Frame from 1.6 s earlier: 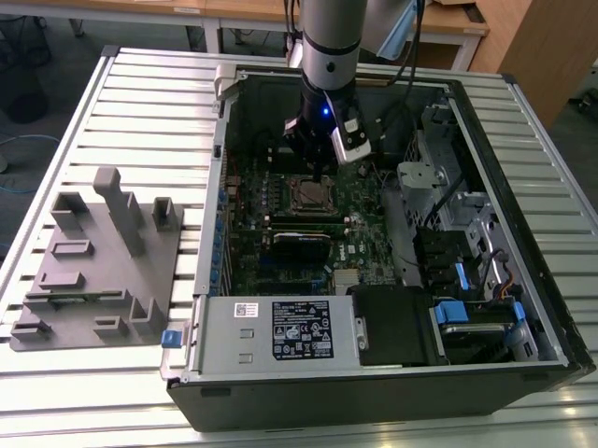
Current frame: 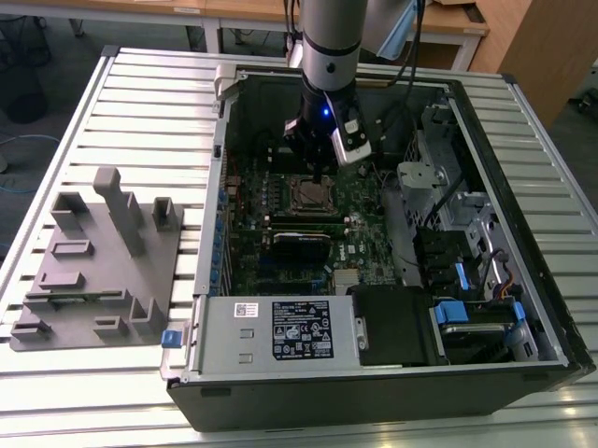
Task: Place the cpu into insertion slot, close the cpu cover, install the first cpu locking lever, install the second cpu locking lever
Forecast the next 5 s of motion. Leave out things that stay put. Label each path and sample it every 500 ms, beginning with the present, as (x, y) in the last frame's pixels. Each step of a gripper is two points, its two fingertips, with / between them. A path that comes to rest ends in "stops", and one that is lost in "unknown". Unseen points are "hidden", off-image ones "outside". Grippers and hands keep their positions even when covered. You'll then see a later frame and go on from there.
black robot gripper: (315, 181)/(320, 181) (315, 186)/(320, 186) (315, 190)/(320, 190) (316, 194)/(320, 194) (315, 198)/(320, 198) (313, 199)/(317, 199) (310, 200)/(315, 200) (308, 202)/(313, 202) (306, 205)/(311, 205) (304, 207)/(309, 207) (303, 209)/(308, 209)

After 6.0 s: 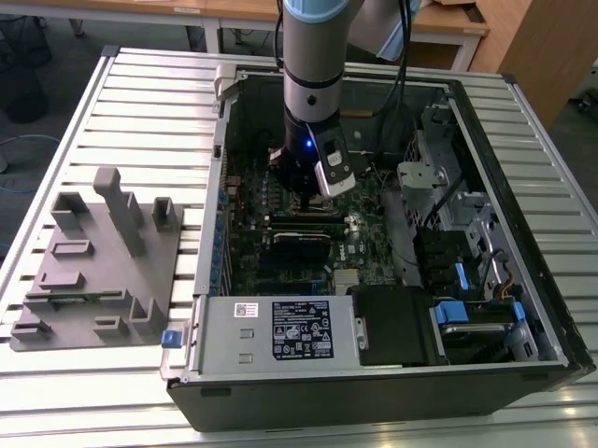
black robot gripper: (303, 210)/(307, 210) (303, 210)/(307, 210) (301, 211)/(305, 211) (299, 213)/(303, 213) (296, 214)/(301, 214) stops

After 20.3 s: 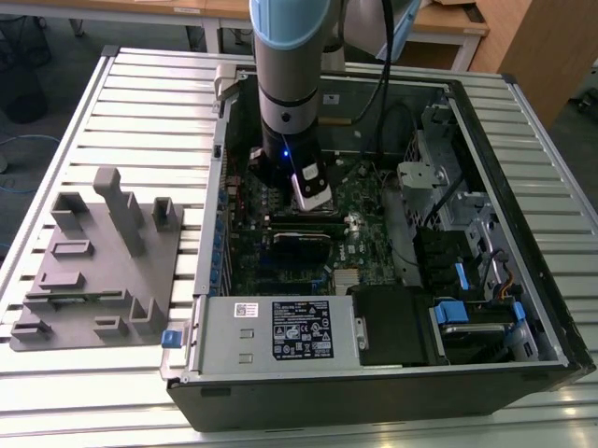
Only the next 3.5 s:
black robot gripper: (285, 204)/(290, 204) (291, 204)/(296, 204) (299, 203)/(304, 203) (306, 202)/(311, 202) (309, 197)/(314, 197) (309, 198)/(314, 198) (309, 195)/(314, 195) (308, 189)/(313, 189)

